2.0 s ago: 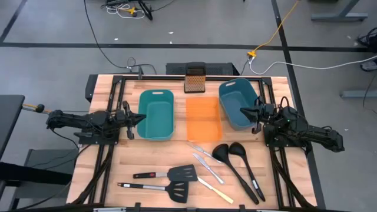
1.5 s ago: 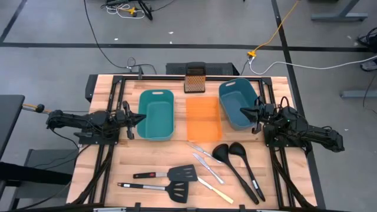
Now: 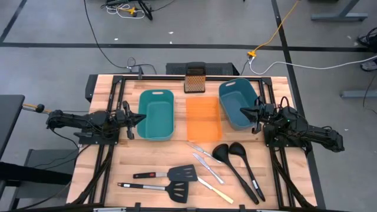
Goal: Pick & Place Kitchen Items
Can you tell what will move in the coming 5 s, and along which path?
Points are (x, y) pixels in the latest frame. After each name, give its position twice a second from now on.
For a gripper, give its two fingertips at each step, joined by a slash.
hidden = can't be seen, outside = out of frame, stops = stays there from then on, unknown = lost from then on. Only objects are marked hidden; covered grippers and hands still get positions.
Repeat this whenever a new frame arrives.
robot's left gripper: (146, 115)/(146, 116) (146, 115)/(146, 116) (146, 115)/(146, 116) (146, 115)/(146, 116) (146, 116)/(146, 117) (146, 117)/(146, 118) (147, 113)/(147, 113) (148, 121)/(148, 121) (147, 146)/(147, 148) (147, 163)/(148, 166) (149, 165)/(150, 176)

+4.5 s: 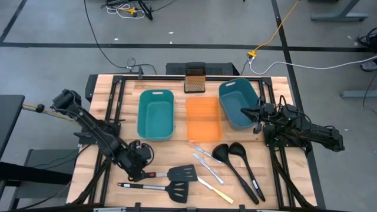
gray spatula with red-banded handle: (168, 174) (168, 174) (168, 174) (168, 174) (168, 174) (167, 171) (171, 165) (173, 125) (157, 95) (152, 91) (152, 101)
robot's left gripper: (147, 163)/(148, 166) (149, 165)/(150, 176) (150, 169)/(151, 180) (148, 168)/(149, 178) (150, 168)/(150, 178) (150, 169)/(149, 173) (153, 158)/(153, 163) (156, 115)/(156, 120) (139, 81)/(138, 84) (138, 76)/(135, 79) (141, 87)/(138, 89)

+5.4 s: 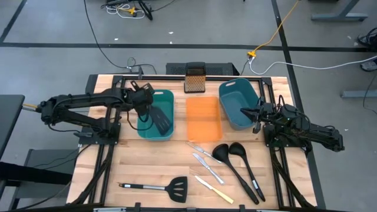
robot's left gripper: (145, 92)/(142, 94) (147, 96)/(144, 98) (148, 95)/(144, 97) (148, 87)/(144, 92) (156, 103)/(157, 110) (157, 127)/(157, 138) (152, 132)/(152, 143) (152, 135)/(152, 142) (148, 138)/(148, 138) (146, 135)/(146, 136) (142, 135)/(141, 135)

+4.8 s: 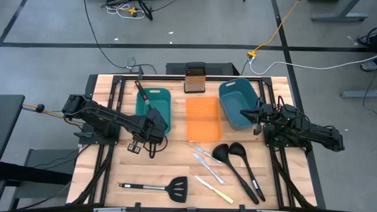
robot's left gripper: (141, 135)/(141, 136) (142, 135)/(141, 136) (146, 133)/(144, 139) (151, 122)/(151, 122) (150, 117)/(150, 117) stops
robot's right gripper: (241, 112)/(241, 111) (241, 112)/(241, 111) (240, 112)/(241, 111) (241, 112)/(241, 111) (241, 112)/(241, 111) (241, 111)/(241, 110) (239, 109)/(239, 108) (224, 136)/(224, 135) (223, 177)/(224, 172) (221, 196)/(226, 189) (223, 204)/(228, 198)

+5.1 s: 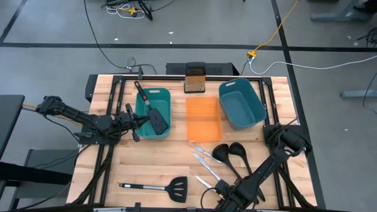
yellow-handled knife: (215, 190) (215, 190) (215, 188) (211, 180) (209, 149) (203, 113) (198, 109) (199, 114) (199, 119) (200, 121) (201, 122)
robot's right gripper: (225, 205)/(230, 199) (228, 205)/(232, 200) (228, 202)/(230, 200) (222, 196)/(224, 193) (222, 159)/(224, 156) (209, 121)/(212, 118) (205, 125)/(208, 123) (206, 127)/(209, 125) (206, 131)/(209, 130) (206, 132)/(210, 130) (199, 124)/(203, 120)

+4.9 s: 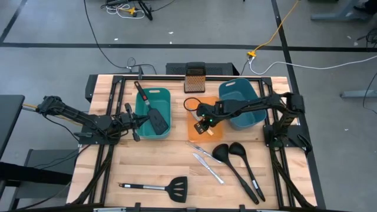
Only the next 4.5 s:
blue bin: (242, 104) (242, 104) (242, 104) (242, 104) (247, 106) (253, 109) stops
robot's right gripper: (200, 127)/(204, 124) (217, 118)/(219, 114) (242, 128)/(245, 119) (247, 129)/(249, 121) (246, 133)/(248, 130) (245, 133)/(245, 132) (246, 136)/(246, 135) (249, 135)/(249, 134) (248, 136)/(249, 131) (237, 141)/(240, 133)

